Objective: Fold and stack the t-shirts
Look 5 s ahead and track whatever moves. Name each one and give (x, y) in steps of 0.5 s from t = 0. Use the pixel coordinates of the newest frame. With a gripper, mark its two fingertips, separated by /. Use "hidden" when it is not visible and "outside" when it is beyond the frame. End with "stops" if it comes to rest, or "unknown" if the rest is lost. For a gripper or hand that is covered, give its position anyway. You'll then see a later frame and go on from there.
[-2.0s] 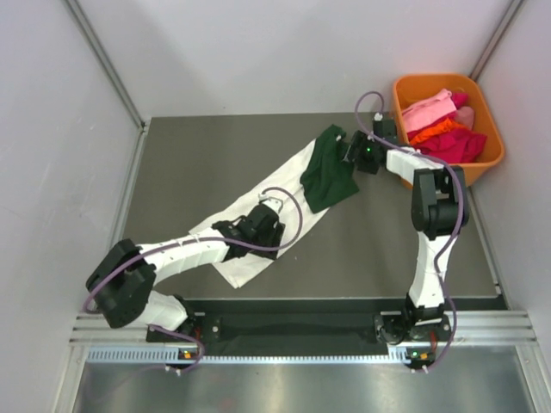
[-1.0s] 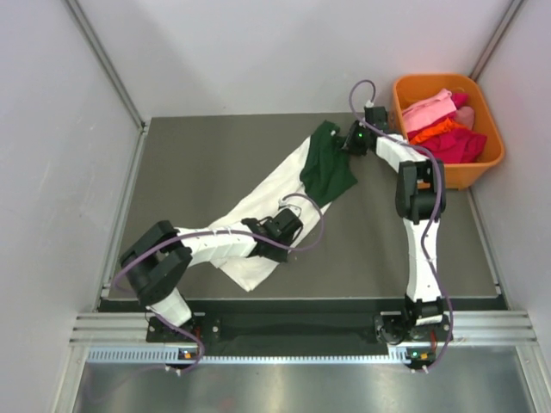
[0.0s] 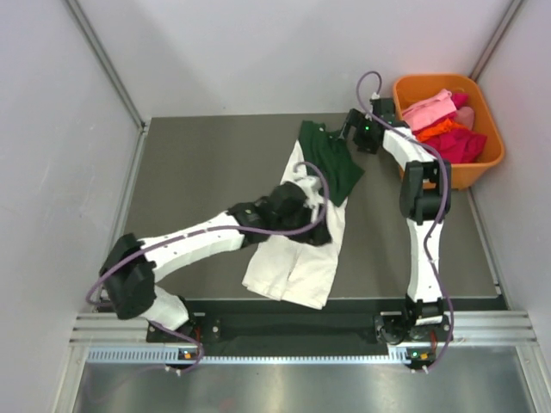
robot's left gripper: (311, 235)/(331, 240) (231, 237)/(249, 231) (244, 244)/(257, 239) (258, 262)/(267, 259) (269, 276)/(269, 276) (259, 276)/(279, 273) (238, 245)/(258, 239) (242, 218)/(261, 210) (264, 192)/(275, 186) (277, 164)/(283, 160) (276, 167)/(276, 167)
robot's right gripper: (336, 140)/(357, 149) (338, 127)/(363, 134) (339, 159)/(364, 166) (342, 180)/(367, 186) (343, 182)/(368, 187) (344, 185)/(369, 191) stops

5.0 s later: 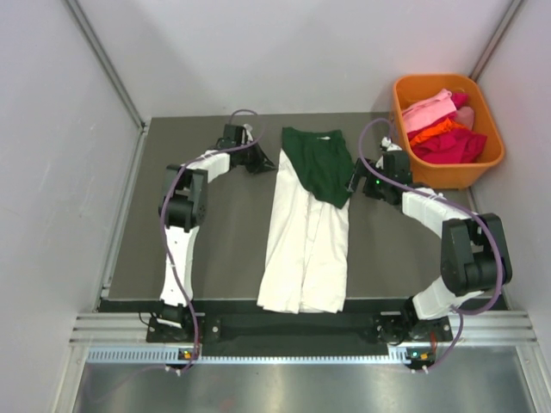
robot's left gripper: (275, 167)/(275, 167) (257, 167)/(257, 167) (253, 167)/(260, 161) (252, 167)/(260, 161) (252, 166)/(261, 160) (251, 164)/(259, 158) (251, 160)/(259, 153) (256, 161)/(263, 156) (256, 165)/(264, 159) (251, 163)/(261, 158) (263, 162)/(272, 158)
robot's right gripper: (347, 185)/(372, 191) (346, 187)/(370, 194) (339, 155)/(361, 163) (333, 148)/(349, 152) (326, 150)/(342, 154) (333, 155)/(354, 163) (325, 164)/(347, 173) (322, 164)/(344, 173) (321, 152)/(344, 161) (340, 150)/(363, 160) (350, 156)/(373, 166)

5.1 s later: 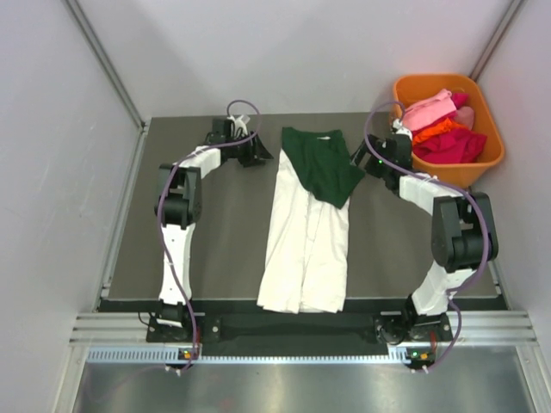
white and green t-shirt: (311, 221) (311, 221) (311, 221) (310, 221) (309, 221) (309, 221) (307, 218) (302, 213) stops
robot's left gripper: (265, 163)/(274, 159) (276, 169)/(281, 166) (280, 172)/(280, 172) (272, 170)/(272, 170) (268, 161)/(275, 157) (275, 159)/(275, 158) (268, 154)/(268, 154) (247, 156)/(260, 147) (230, 199)/(251, 187) (229, 249)/(248, 239) (240, 277)/(259, 270)
robot's right gripper: (352, 158)/(375, 168) (352, 159)/(374, 170) (353, 159)/(375, 170) (353, 159)/(375, 170) (354, 159)/(375, 171) (354, 159)/(375, 171) (354, 160)/(375, 171) (353, 165)/(374, 177) (340, 219)/(363, 224) (329, 273)/(345, 274) (324, 296)/(337, 296)

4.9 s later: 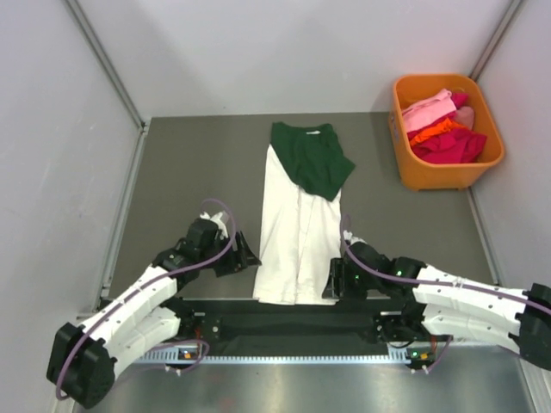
white and green t-shirt: (302, 213) (302, 213) (302, 213) (304, 212) (305, 198) (306, 187) (306, 181) stops
robot's left gripper: (242, 269)/(260, 262) (249, 286)/(264, 281) (259, 289)/(265, 288) (266, 292)/(266, 292) (277, 253)/(277, 253) (276, 221)/(276, 221) (276, 185)/(276, 185) (269, 178)/(279, 169) (246, 193)/(265, 181) (240, 213)/(257, 204) (253, 221)/(268, 213)
robot's right gripper: (323, 294)/(338, 295) (328, 293)/(341, 294) (335, 296)/(335, 296) (338, 292)/(338, 292) (346, 256)/(346, 256) (345, 219)/(345, 219) (343, 192)/(343, 192) (327, 170)/(348, 177) (341, 187)/(366, 194) (343, 207)/(364, 211) (336, 219)/(351, 223)

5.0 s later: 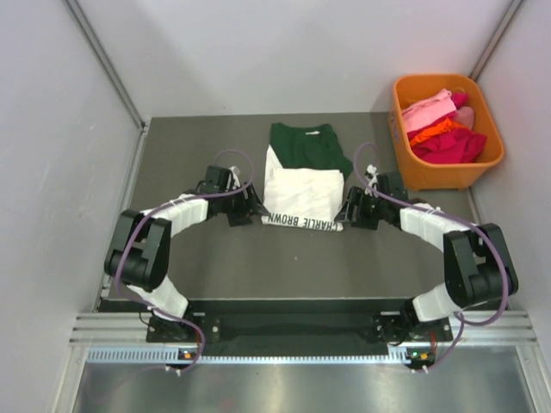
white and green t-shirt: (306, 177) (306, 177) (305, 179) (303, 182) (301, 187) (300, 188) (300, 188) (300, 188) (303, 194) (306, 203) (308, 206)
robot's left gripper: (253, 221)/(268, 213) (263, 218)/(269, 215) (266, 224)/(266, 224) (264, 234)/(264, 234) (259, 243)/(262, 241) (251, 243)/(265, 238) (256, 243)/(269, 238) (263, 243)/(267, 241) (263, 248)/(263, 248) (262, 264)/(262, 264) (264, 228)/(264, 228)
robot's right gripper: (336, 219)/(351, 223) (335, 220)/(343, 222) (338, 220)/(338, 220) (340, 226)/(340, 226) (339, 228)/(351, 231) (336, 231)/(351, 234) (332, 231)/(345, 233) (333, 236)/(336, 236) (338, 242)/(339, 242) (344, 261)/(344, 261) (347, 223)/(348, 223)

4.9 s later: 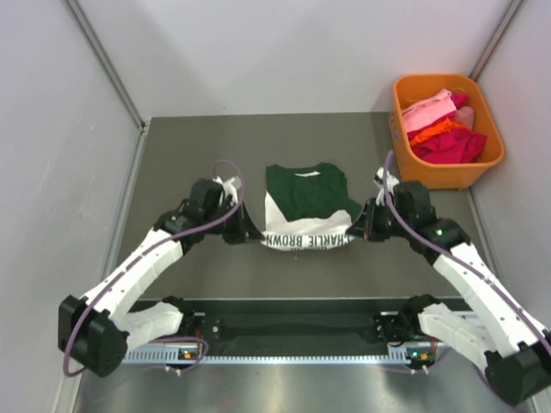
white and green t-shirt: (308, 207) (309, 198) (310, 192) (310, 192) (310, 192) (310, 192) (307, 193) (290, 193) (227, 191) (213, 190) (213, 190)
robot's left gripper: (264, 238)/(264, 238) (265, 181)/(265, 181) (254, 165)/(271, 150) (252, 189)/(270, 178) (265, 197)/(281, 191) (263, 200)/(278, 194) (269, 202)/(272, 201) (255, 200)/(255, 200) (139, 212)/(160, 203) (168, 176)/(194, 158) (260, 182)/(277, 176)
robot's right gripper: (349, 231)/(349, 231) (345, 176)/(345, 176) (328, 149)/(348, 157) (338, 164)/(357, 169) (343, 189)/(363, 194) (341, 187)/(361, 191) (341, 187)/(360, 192) (341, 189)/(361, 193) stops

